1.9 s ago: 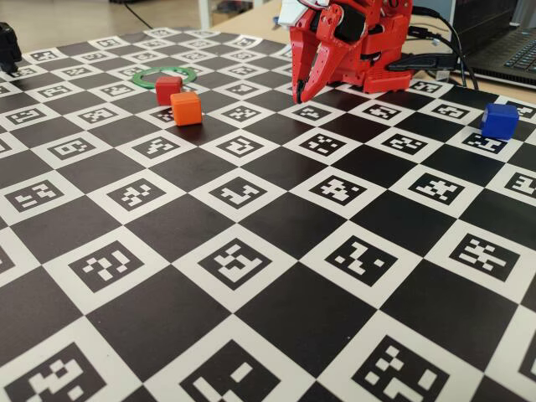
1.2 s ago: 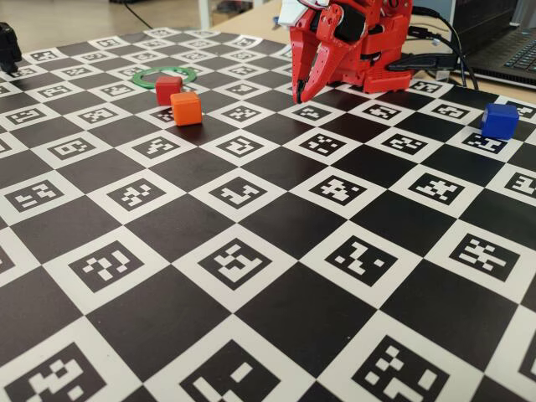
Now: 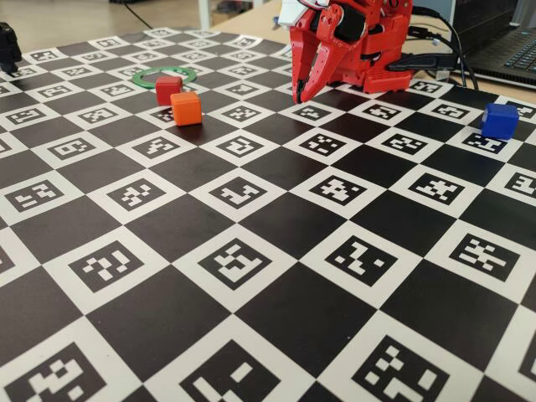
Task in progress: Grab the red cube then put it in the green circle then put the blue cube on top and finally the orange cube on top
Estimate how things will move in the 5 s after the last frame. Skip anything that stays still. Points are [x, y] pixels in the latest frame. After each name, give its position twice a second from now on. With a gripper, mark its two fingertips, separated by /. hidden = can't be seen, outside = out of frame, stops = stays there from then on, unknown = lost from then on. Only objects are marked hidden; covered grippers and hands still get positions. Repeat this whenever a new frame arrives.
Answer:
red robot gripper: [303, 101]/[296, 103] [303, 101]/[296, 103] [303, 101]/[296, 103] [303, 101]/[296, 103] [303, 101]/[296, 103] [288, 60]/[284, 62] outside outside [131, 44]/[192, 54] [136, 78]/[197, 85] [135, 86]/[195, 92]

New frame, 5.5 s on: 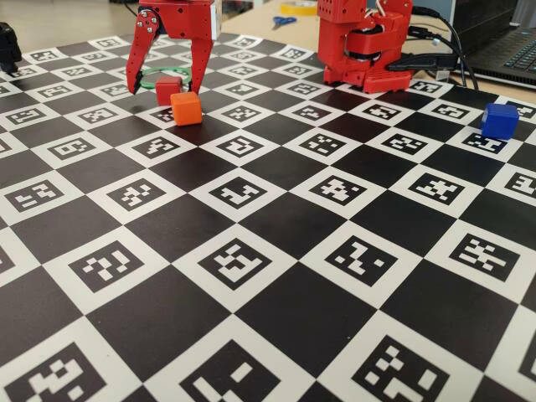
red cube: [169, 90] [169, 90] [174, 83] hidden hidden [165, 18] [167, 50] [168, 59] [170, 67] stops
red robot gripper: [133, 94]/[193, 99] [147, 97]/[188, 98] [157, 91]/[192, 91] outside outside [150, 26]/[176, 25] [152, 59]/[178, 56] [154, 70]/[179, 65] [157, 76]/[182, 72] [150, 78]/[182, 72] [137, 65]/[180, 63]

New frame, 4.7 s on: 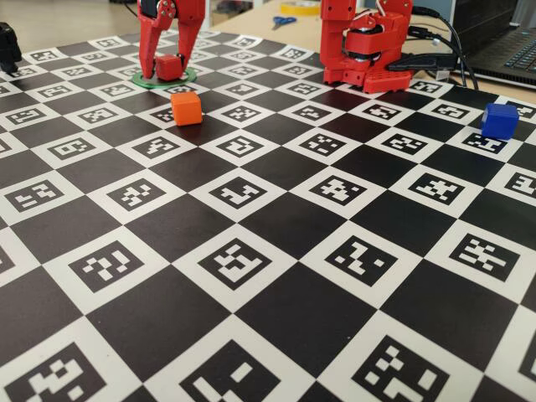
red robot gripper: [147, 79]/[183, 72] [131, 56]/[178, 57] [117, 26]/[176, 33] outside outside outside outside outside outside [516, 32]/[487, 37] [530, 77]/[505, 71]

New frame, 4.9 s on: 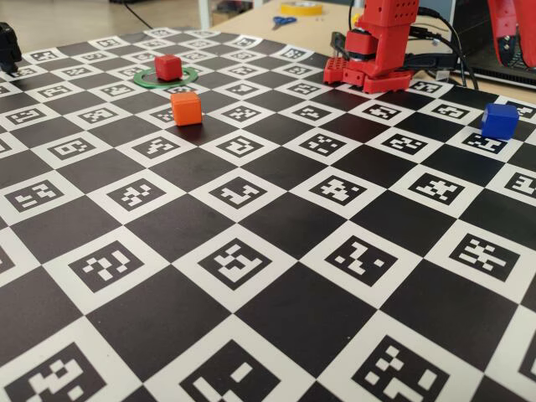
blue cube: [499, 121] [499, 121] [499, 121] [499, 121] [499, 121] [499, 121] [498, 121] [491, 119] [460, 82] hidden hidden
red robot gripper: [532, 71]/[505, 66] [522, 102]/[507, 90] [508, 123]/[499, 108] [496, 137]/[489, 119] [498, 141]/[492, 123] [502, 142]/[496, 125] [504, 142]/[499, 127] [496, 140]/[491, 125] [463, 105]/[462, 91] outside outside

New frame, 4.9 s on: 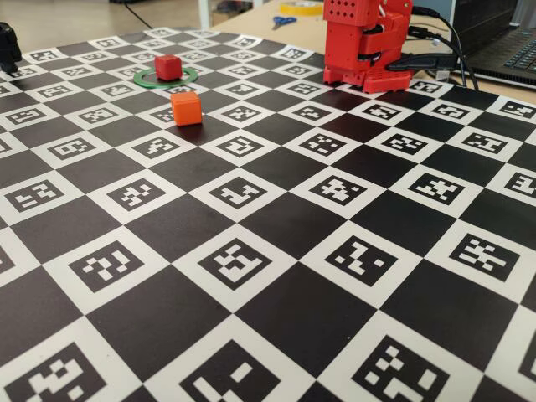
blue cube: hidden hidden [166, 0] [163, 8] [163, 25] [165, 41] [166, 47] stops
red robot gripper: outside outside [154, 3]/[179, 0] [151, 20]/[177, 14] [150, 40]/[177, 33] [152, 55]/[179, 48] [153, 60]/[180, 53] [148, 51]/[179, 44] [135, 12]/[168, 8] outside outside

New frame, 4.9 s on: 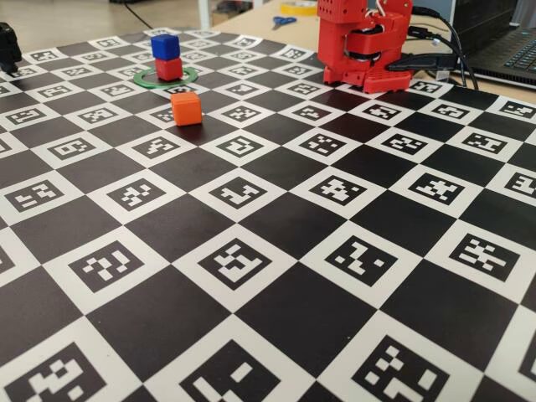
orange cube: [186, 109] [186, 109] [186, 109] [186, 109] [186, 109] [186, 109] [187, 109] [188, 100] [183, 58] [178, 17] hidden
red robot gripper: outside outside [124, 30]/[197, 35] [133, 68]/[203, 68] [142, 106]/[209, 101] [147, 117]/[209, 110] [153, 120]/[207, 113] [170, 120]/[208, 112] outside outside outside

